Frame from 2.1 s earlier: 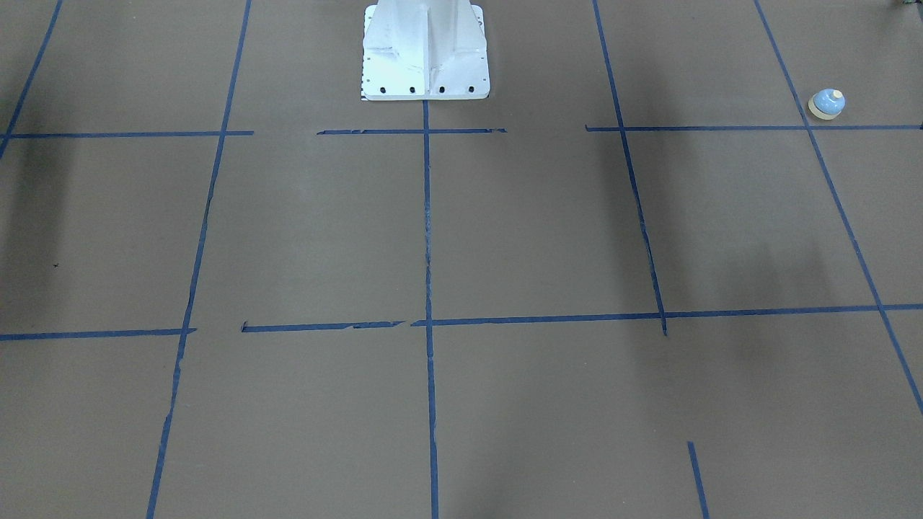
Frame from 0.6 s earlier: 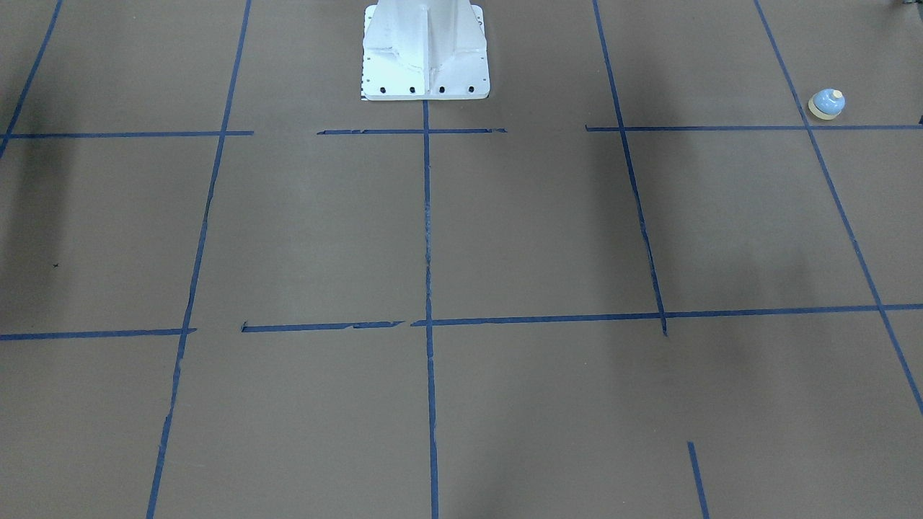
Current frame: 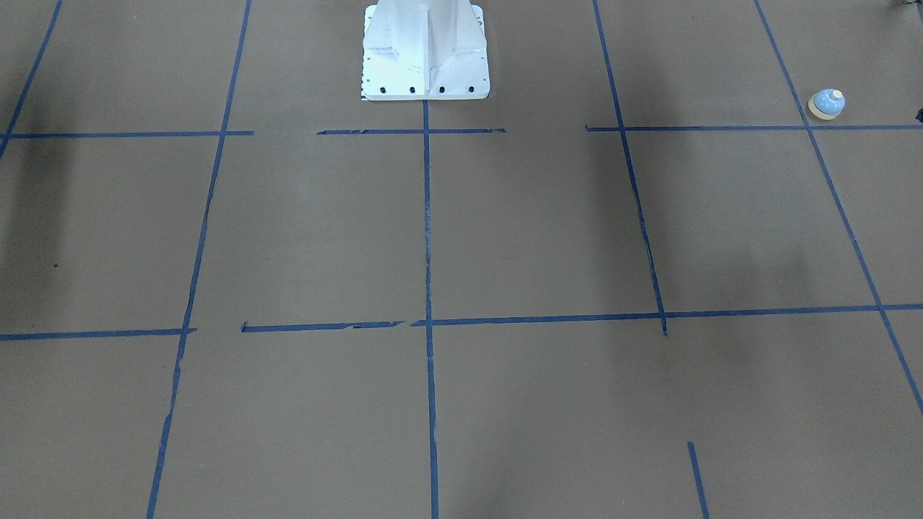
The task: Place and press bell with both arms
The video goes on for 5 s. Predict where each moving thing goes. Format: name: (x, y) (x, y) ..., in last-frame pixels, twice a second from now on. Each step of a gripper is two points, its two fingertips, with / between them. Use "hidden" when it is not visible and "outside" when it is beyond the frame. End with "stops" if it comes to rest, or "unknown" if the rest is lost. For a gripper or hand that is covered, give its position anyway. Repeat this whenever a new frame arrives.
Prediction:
robot's left gripper: outside outside/(922, 119) outside/(921, 126) outside/(876, 147) (884, 122)/(841, 115) (874, 110)/(833, 104) (854, 105)/(814, 99) (849, 105)/(810, 97) (848, 104)/(809, 97) (844, 105)/(809, 98) (836, 108)/(808, 102)

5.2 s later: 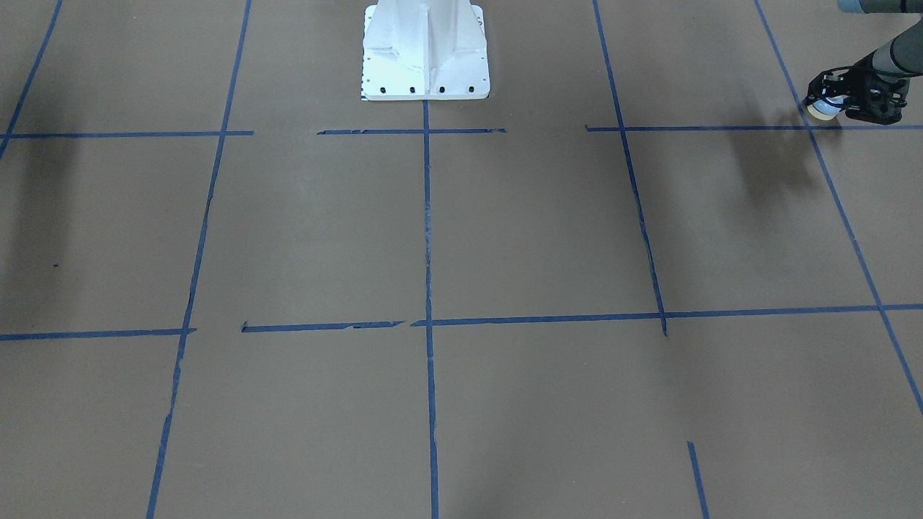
small blue bell: (825, 105) (755, 141) (655, 174) (515, 203) (456, 229) (426, 258) (418, 267) stops
robot's left gripper: (831, 112)/(803, 105) (768, 140)/(740, 129) (675, 185)/(646, 176) (523, 201)/(488, 196) (451, 256)/(415, 254) (451, 264)/(416, 262) (443, 258)/(407, 256) (449, 257)/(399, 256) (499, 262)/(444, 261) (612, 234)/(555, 227) (666, 222)/(610, 214)
robot's right gripper: outside outside outside outside outside outside outside outside outside (107, 223)/(40, 231) (326, 212)/(275, 208)

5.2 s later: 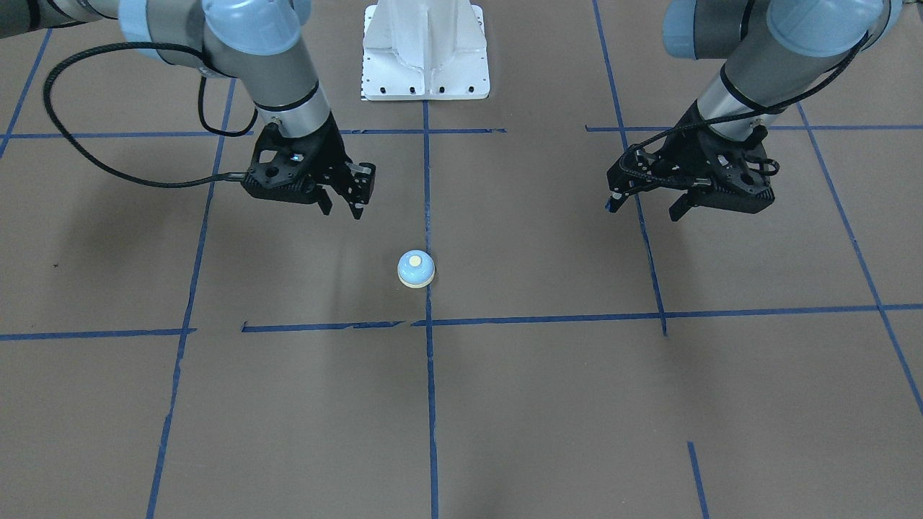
robot's left gripper: (670, 217)/(614, 209) (669, 212)/(614, 203) (668, 210)/(613, 201) (668, 209)/(612, 200) (669, 207)/(613, 197) (670, 203)/(614, 194) (673, 200)/(618, 190) (690, 202)/(636, 192) (764, 208)/(709, 192) (908, 191)/(846, 174) outside
robot's right gripper: (359, 212)/(321, 207) (399, 242)/(399, 242) (419, 268)/(419, 268) (414, 267)/(414, 267) (414, 259)/(414, 259) (411, 256)/(411, 256) (377, 231)/(377, 231) (214, 254)/(214, 254) outside outside outside

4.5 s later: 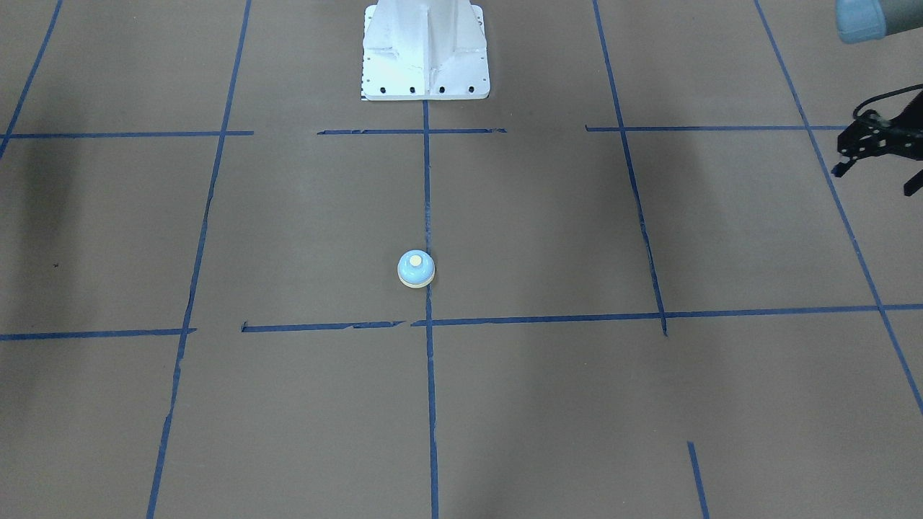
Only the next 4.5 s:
robot's left gripper: (896, 193)/(834, 176) outside outside outside stops

